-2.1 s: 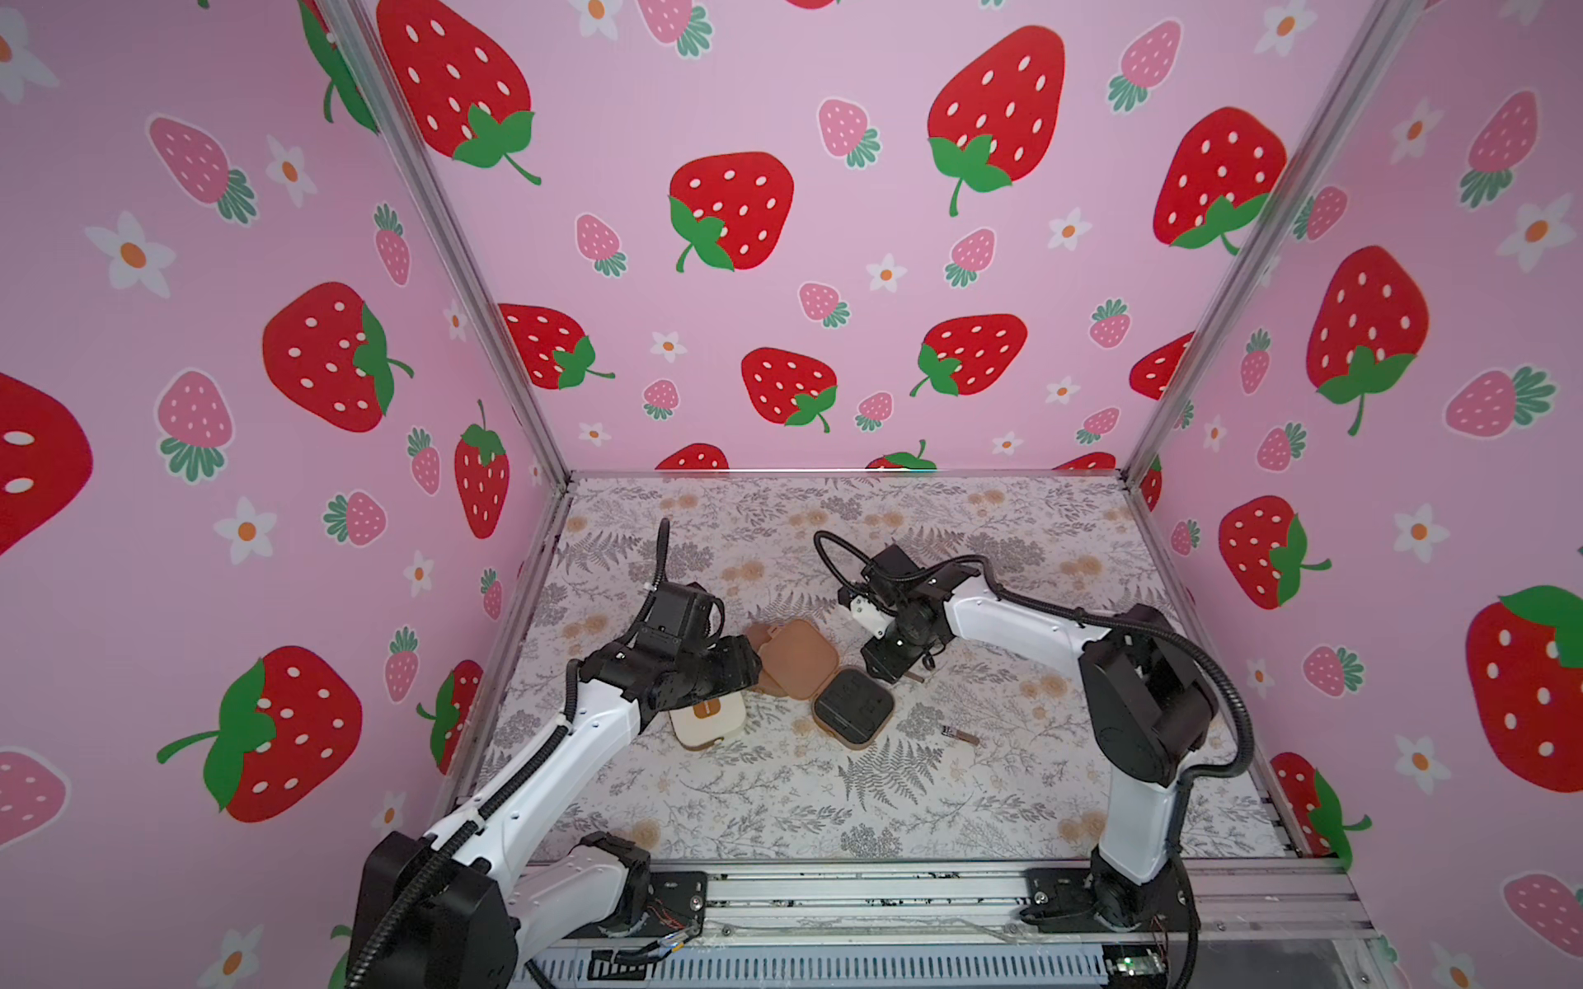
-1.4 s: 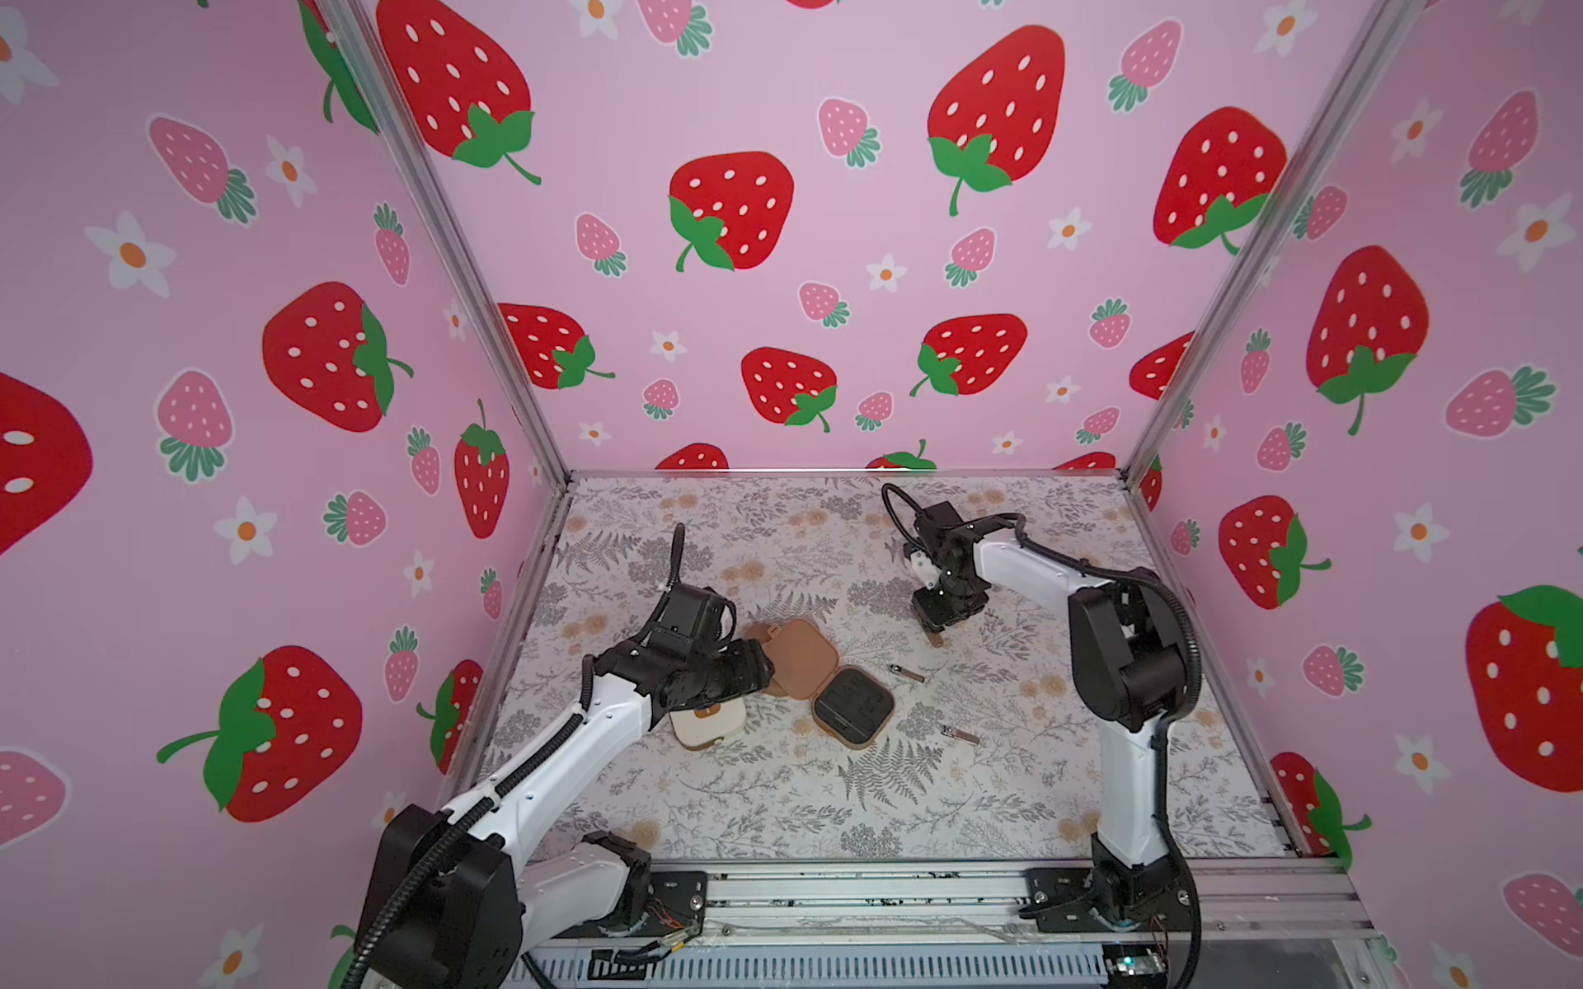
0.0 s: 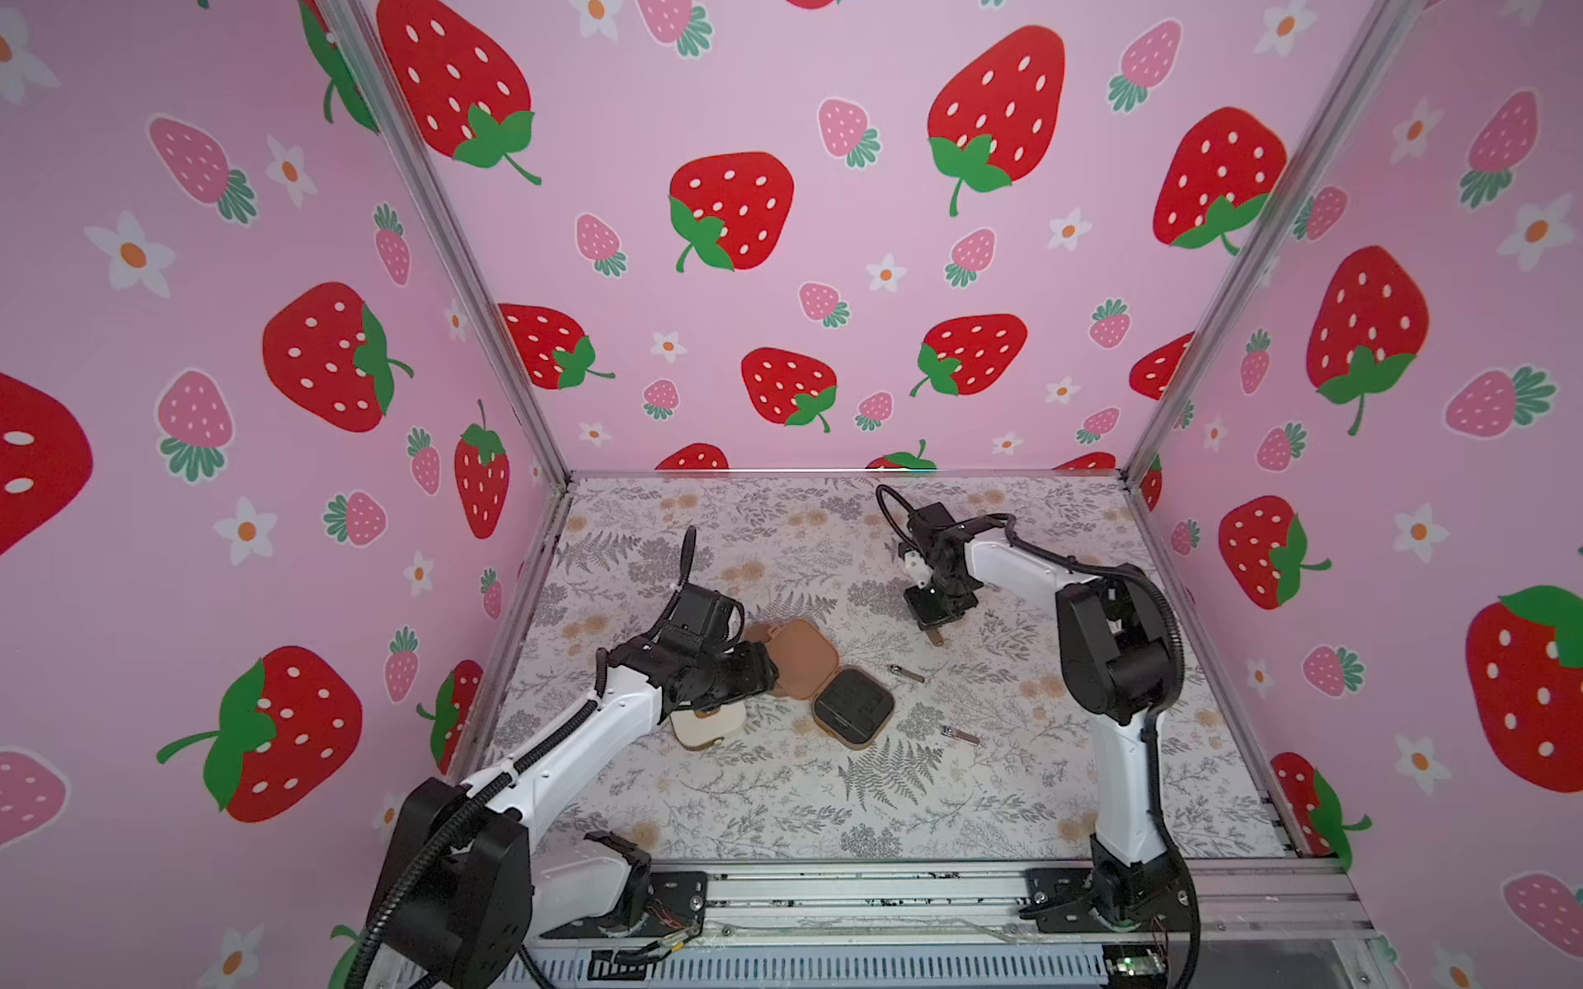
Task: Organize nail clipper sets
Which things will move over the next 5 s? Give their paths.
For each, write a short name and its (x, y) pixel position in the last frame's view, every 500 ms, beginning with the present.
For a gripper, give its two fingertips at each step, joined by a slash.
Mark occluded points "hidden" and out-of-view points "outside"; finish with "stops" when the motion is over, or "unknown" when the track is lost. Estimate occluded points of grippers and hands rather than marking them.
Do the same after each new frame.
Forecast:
large rose-gold nail clipper: (933, 633) (925, 635) (866, 687) (858, 700) stops
robot's left gripper: (744, 681)/(778, 669) (744, 680)/(778, 669) (747, 677)/(780, 665) (746, 677)/(779, 665) (745, 677)/(778, 665) (744, 677)/(777, 665) (745, 680)/(778, 668) (748, 698)/(779, 686) (749, 719)/(779, 707) (753, 719)/(780, 708) (807, 718)/(807, 718)
robot's right gripper: (921, 626)/(930, 622) (910, 627)/(918, 622) (861, 679)/(868, 671) (842, 708)/(849, 701) (846, 713)/(854, 706) (849, 717)/(856, 709) (850, 715)/(857, 707) (850, 716)/(857, 708) (847, 715)/(858, 704) (844, 703)/(859, 687) (859, 706)/(873, 693)

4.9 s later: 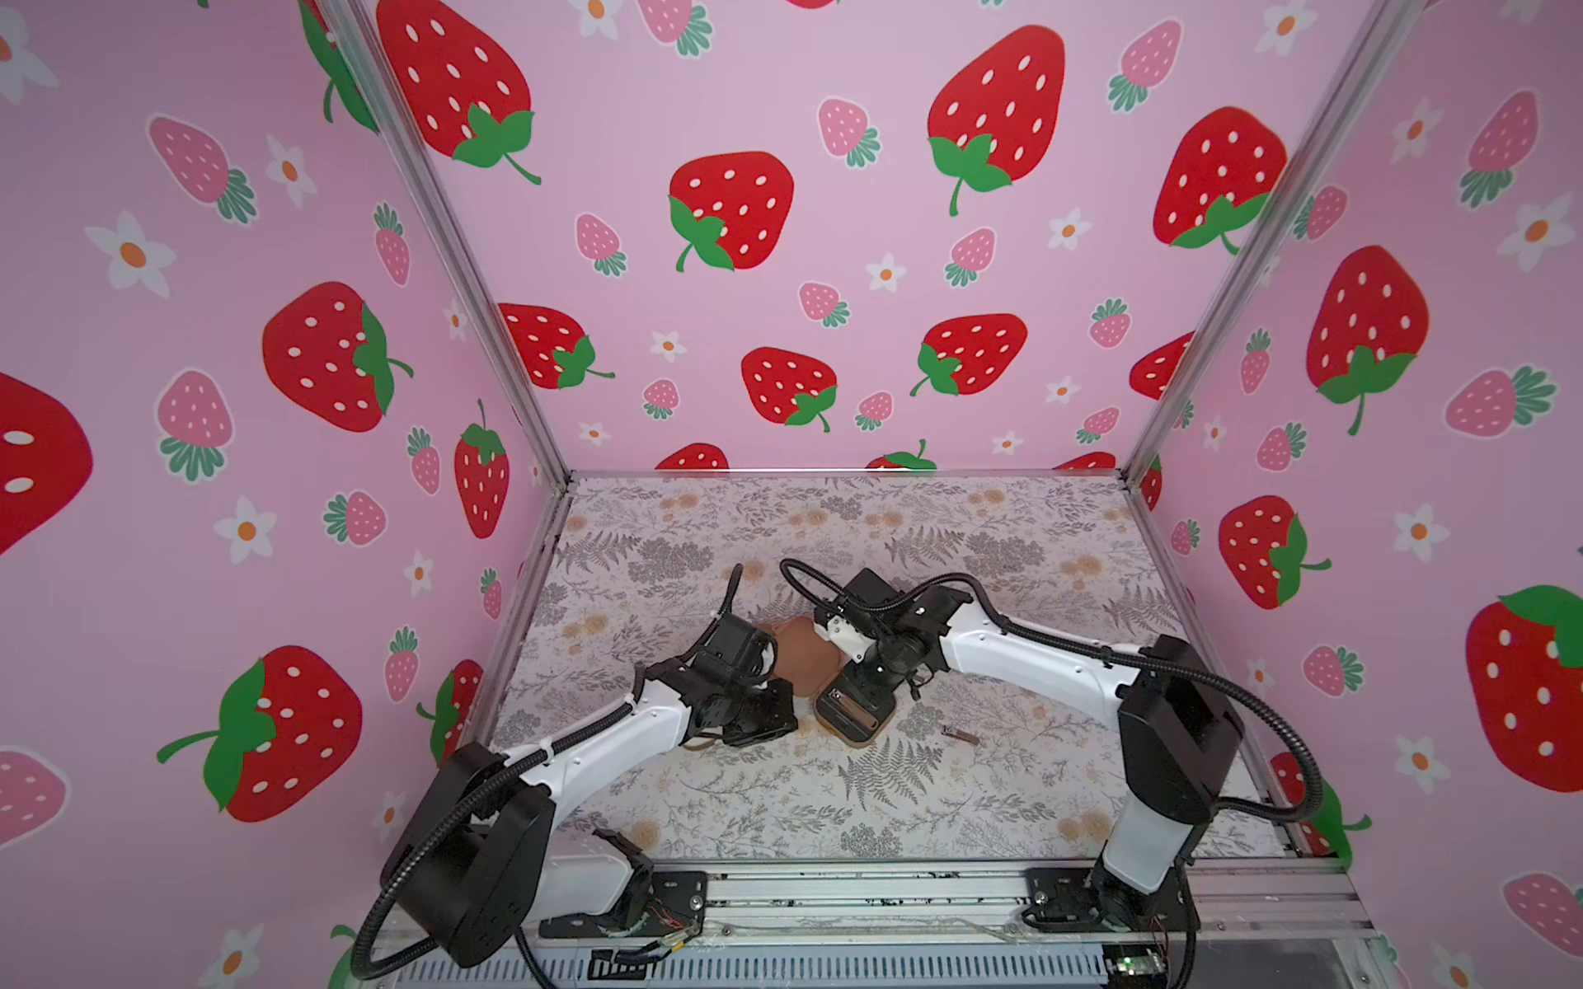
robot's left gripper: (800, 719)/(800, 719) (806, 706)/(806, 706) (803, 706)/(803, 706) (803, 705)/(803, 705) (805, 707)/(805, 707) (821, 693)/(821, 693) stops
robot's right gripper: (851, 693)/(865, 679) (870, 723)/(883, 709) (872, 726)/(882, 716) (873, 724)/(876, 721) (872, 725)/(876, 721) (871, 711)/(879, 704) (894, 684)/(907, 677) (894, 687)/(908, 679) (907, 686)/(924, 674) (904, 682)/(918, 671) (905, 677)/(909, 673)

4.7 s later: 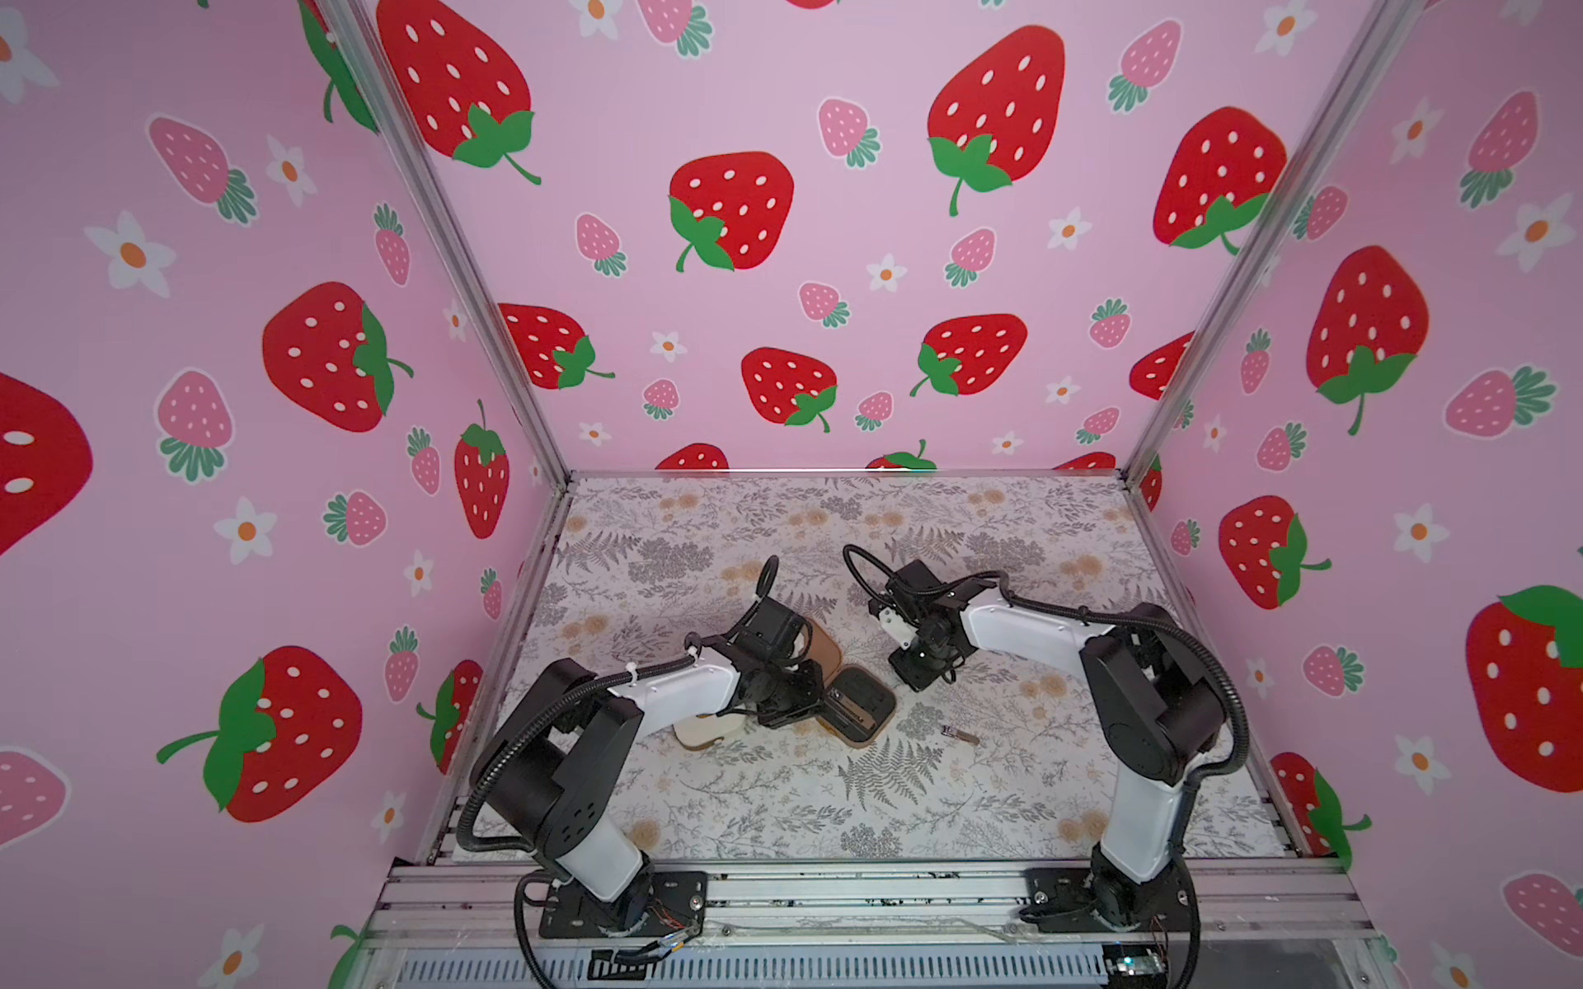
robot's right gripper: (904, 679)/(913, 672) (904, 677)/(909, 673) (885, 685)/(889, 681) (862, 705)/(866, 701) (860, 703)/(864, 699) (863, 700)/(867, 696) (863, 701)/(867, 697) (863, 701)/(867, 697) (859, 701)/(869, 693) (861, 683)/(870, 675) (847, 682)/(851, 679)

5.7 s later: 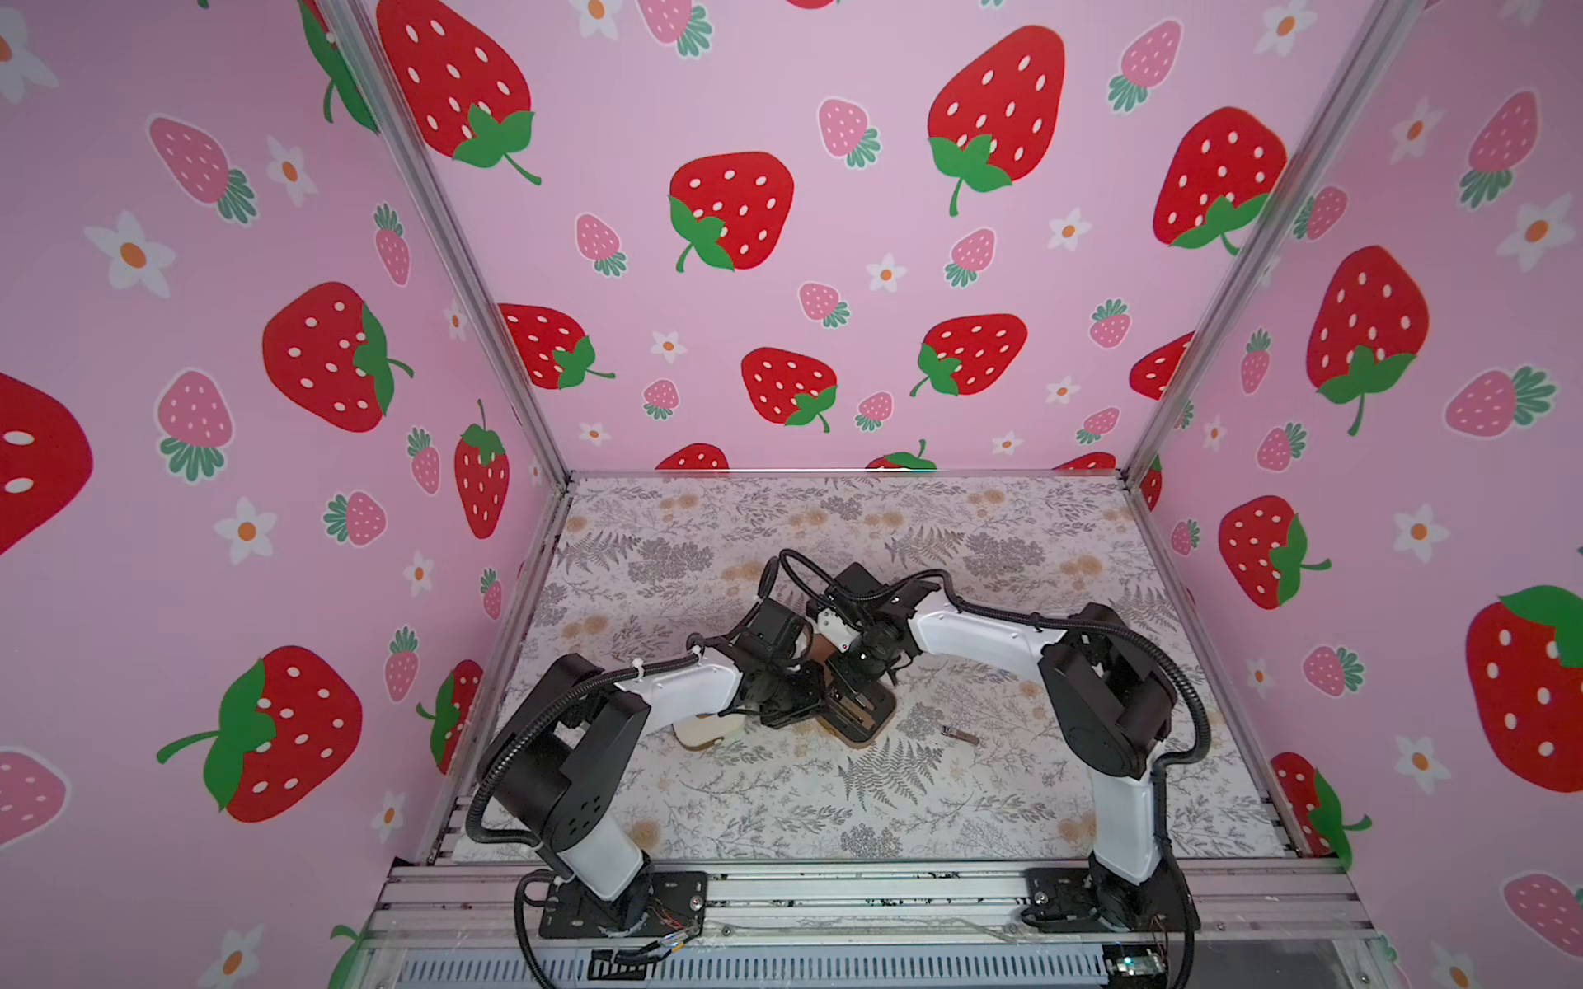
robot's right gripper: (840, 682)/(843, 680) (841, 688)/(844, 687) (843, 695)/(845, 694) (842, 695)/(844, 694) (854, 686)/(859, 684) (916, 706)/(934, 696) (960, 750)/(992, 736) (955, 742)/(982, 730) (950, 735)/(970, 727) (943, 722)/(961, 713) (948, 720)/(955, 718)

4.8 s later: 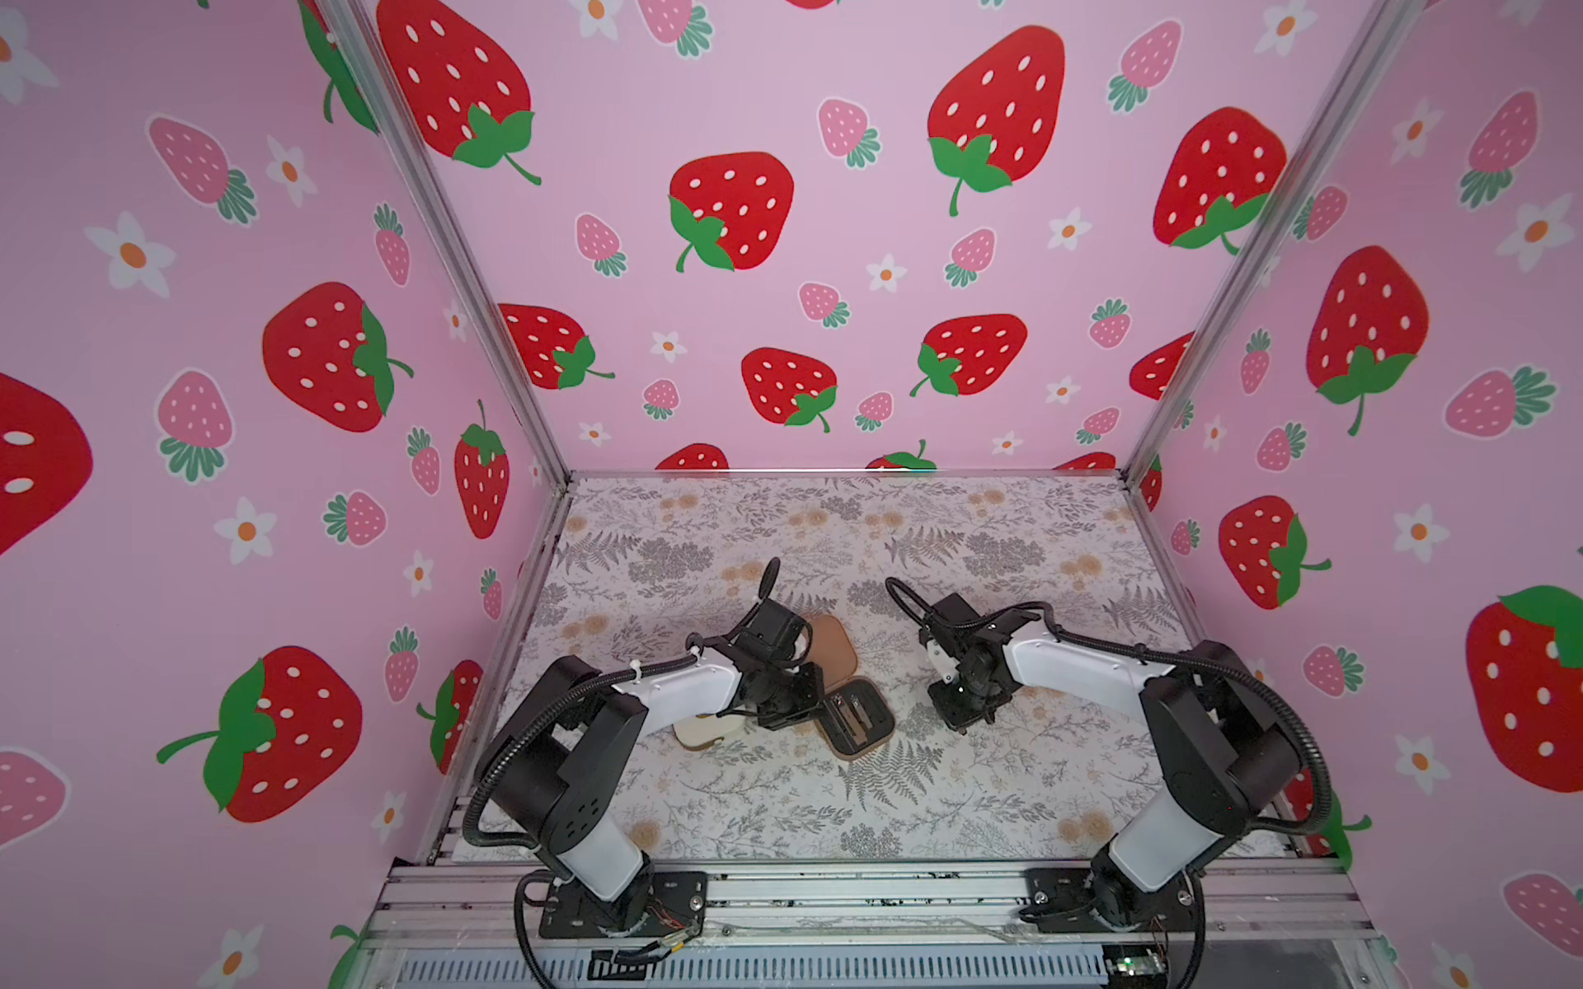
small rose-gold nail clipper: hidden (947, 724) (911, 708) (886, 706) (874, 706) stops
robot's right gripper: (949, 720)/(957, 717) (942, 718)/(948, 715) (882, 693)/(887, 690) (870, 705)/(875, 703) stops

